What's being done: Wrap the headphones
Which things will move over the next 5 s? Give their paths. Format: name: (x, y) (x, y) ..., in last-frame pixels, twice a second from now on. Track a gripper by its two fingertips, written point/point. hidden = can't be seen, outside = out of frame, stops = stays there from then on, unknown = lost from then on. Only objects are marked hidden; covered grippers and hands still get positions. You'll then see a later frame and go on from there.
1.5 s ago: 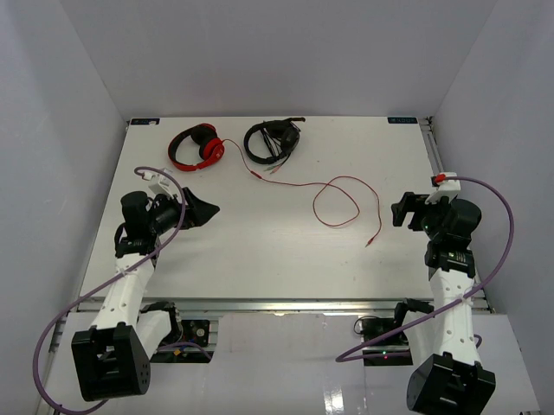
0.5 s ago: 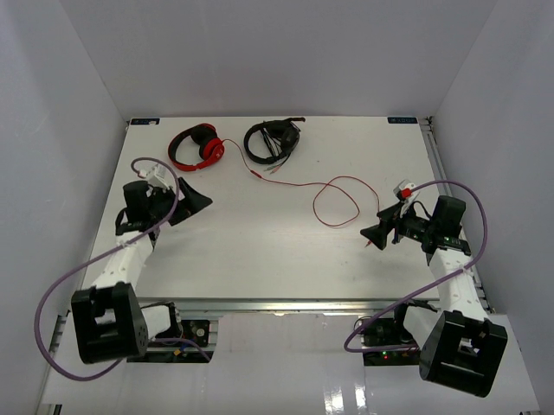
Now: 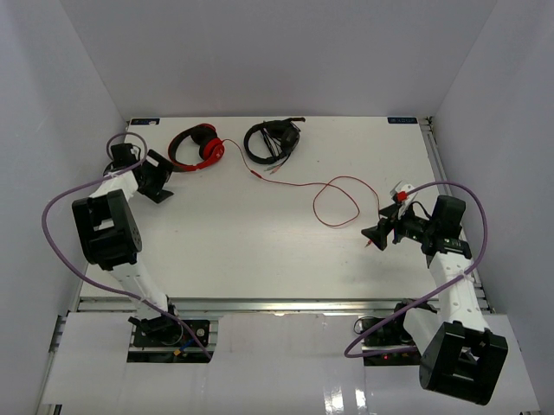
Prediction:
red wired headphones: (197, 147) (199, 146) (201, 145) (210, 161) (231, 173) (247, 178) (255, 158) (238, 130) (231, 95) (269, 169) (276, 213)
robot's left gripper: (172, 193)/(183, 171) (166, 172)/(179, 155) (176, 161)/(179, 159) (169, 184)/(171, 183) (203, 204)/(206, 203) (229, 194)/(231, 192) (238, 180)/(240, 178) (235, 155)/(235, 152) (214, 117)/(215, 113) (227, 177)/(231, 176) (243, 198)/(247, 198)
robot's right gripper: (361, 230)/(378, 211) (361, 231)/(378, 212) (361, 231)/(378, 213) (356, 245)/(368, 222) (327, 262)/(326, 230) (304, 260)/(299, 228) (296, 257)/(289, 231) (292, 256)/(291, 252) (304, 215)/(304, 215) (362, 159)/(362, 158) (343, 155)/(343, 154)

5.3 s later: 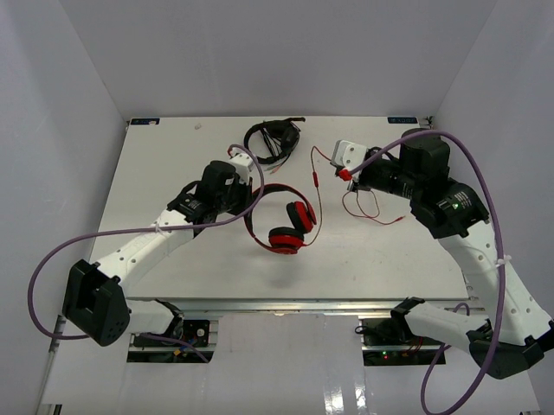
red wired headphones: (280, 219) (290, 235) (298, 249) (301, 262) (302, 263) (310, 241) (313, 225) (310, 222) (305, 226) (314, 238) (318, 250)
robot's left gripper: (252, 202)/(255, 204) (265, 212)/(268, 213) (275, 224)/(278, 226) (283, 239)/(286, 241) (283, 236)/(285, 238) (288, 227)/(290, 230) (287, 191)/(289, 193) (282, 197)/(284, 199) (276, 204)/(278, 206) (291, 217)/(292, 218) (304, 236)/(305, 237)
robot's right gripper: (330, 162)/(330, 161) (323, 172)/(324, 171) (321, 172)/(321, 171) (329, 168)/(329, 166) (344, 174)/(345, 173) (342, 187)/(343, 186) (337, 193)/(337, 192) (346, 184)/(346, 183) (358, 178)/(358, 178) (359, 176)/(359, 176) (359, 174)/(359, 174)

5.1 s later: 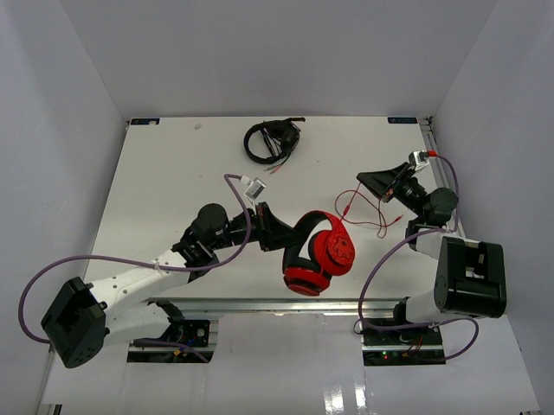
red wired headphones: (319, 252) (312, 251) (306, 249) (307, 229) (309, 213) (307, 207) (304, 202) (302, 198) (301, 196) (292, 178) (275, 156)
robot's left gripper: (304, 237)/(305, 238) (303, 235)/(303, 236) (298, 222)/(300, 223) (293, 208)/(295, 208) (294, 199)/(295, 200) (288, 196)/(290, 196) (284, 191)/(286, 191) (281, 189)/(283, 189) (280, 188)/(282, 188) (274, 182)/(276, 182) (248, 162)/(250, 161)
robot's right gripper: (359, 173)/(359, 174) (362, 169)/(359, 176) (357, 181)/(356, 183) (350, 199)/(347, 198) (349, 225)/(349, 195) (348, 211)/(346, 196) (348, 162)/(361, 147) (352, 225)/(352, 193) (339, 212)/(341, 194) (342, 212)/(342, 211) (336, 239)/(336, 238)

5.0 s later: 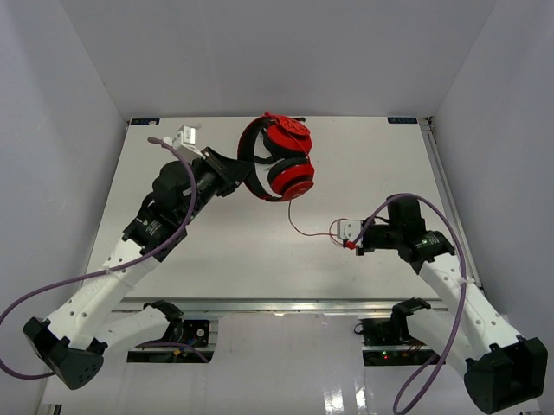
red wired headphones: (277, 157) (247, 131) (239, 129) (245, 120) (249, 113) (250, 110) (250, 122) (251, 133) (257, 153) (282, 191) (295, 215)
robot's left gripper: (249, 163)/(252, 162) (217, 147)/(219, 144) (204, 149)/(206, 146) (216, 145)/(218, 142) (224, 142)/(226, 139) (225, 137)/(227, 134) (228, 134)/(229, 131) (219, 134)/(221, 131) (219, 164)/(222, 162) (251, 193)/(255, 193) (268, 192)/(271, 193)
robot's right gripper: (336, 237)/(336, 235) (337, 246)/(336, 245) (338, 231)/(337, 230) (331, 239)/(331, 238) (317, 247)/(317, 246) (311, 249)/(311, 248) (311, 247)/(311, 246) (314, 245)/(314, 244) (315, 209)/(315, 208) (317, 173)/(317, 172) (327, 176)/(327, 175)

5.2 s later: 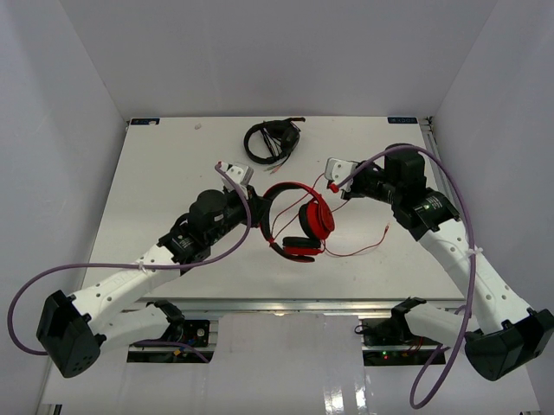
red wired headphones: (297, 221) (294, 223) (289, 218) (291, 210) (293, 201) (306, 165) (305, 140) (283, 102) (259, 88) (249, 93) (259, 98)
robot's left gripper: (268, 200)/(271, 201) (265, 203)/(268, 204) (256, 200)/(260, 201) (255, 202)/(259, 202) (257, 187)/(260, 187) (272, 159)/(275, 158) (273, 137)/(276, 136) (248, 116)/(251, 114) (207, 104)/(209, 101) (219, 119)/(221, 116) (227, 118)/(229, 114)
robot's right gripper: (331, 171)/(331, 170) (338, 173)/(339, 172) (338, 176)/(339, 175) (343, 170)/(344, 169) (335, 183)/(336, 182) (322, 182)/(323, 181) (303, 193)/(303, 190) (296, 227)/(297, 224) (297, 245)/(297, 245) (284, 249)/(283, 248) (278, 256)/(278, 255)

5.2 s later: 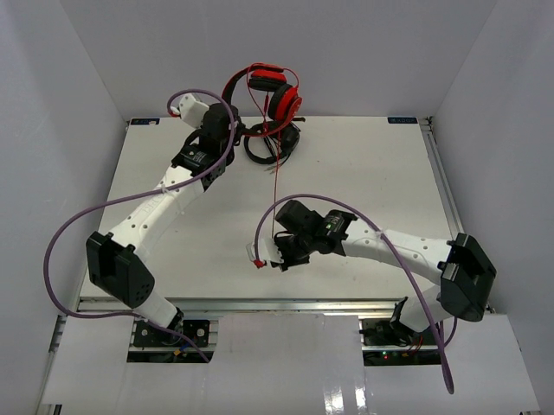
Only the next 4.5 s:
red wired headphones: (262, 99) (266, 123) (266, 143) (264, 122) (261, 126) (258, 140) (256, 162) (257, 184) (259, 195) (259, 205)
robot's left gripper: (230, 123)/(232, 120) (229, 139)/(232, 137) (232, 158)/(235, 156) (237, 144)/(239, 142) (232, 144)/(234, 141) (235, 155)/(236, 152) (235, 177)/(236, 175) (233, 188)/(235, 187) (240, 190)/(241, 190) (244, 192)/(246, 192)
robot's right gripper: (281, 263)/(281, 262) (294, 257)/(294, 257) (301, 255)/(300, 255) (315, 265)/(315, 264) (319, 261)/(319, 260) (345, 228)/(345, 227) (373, 206)/(373, 205) (397, 205)/(397, 205) (410, 213)/(411, 212) (420, 219)/(421, 218)

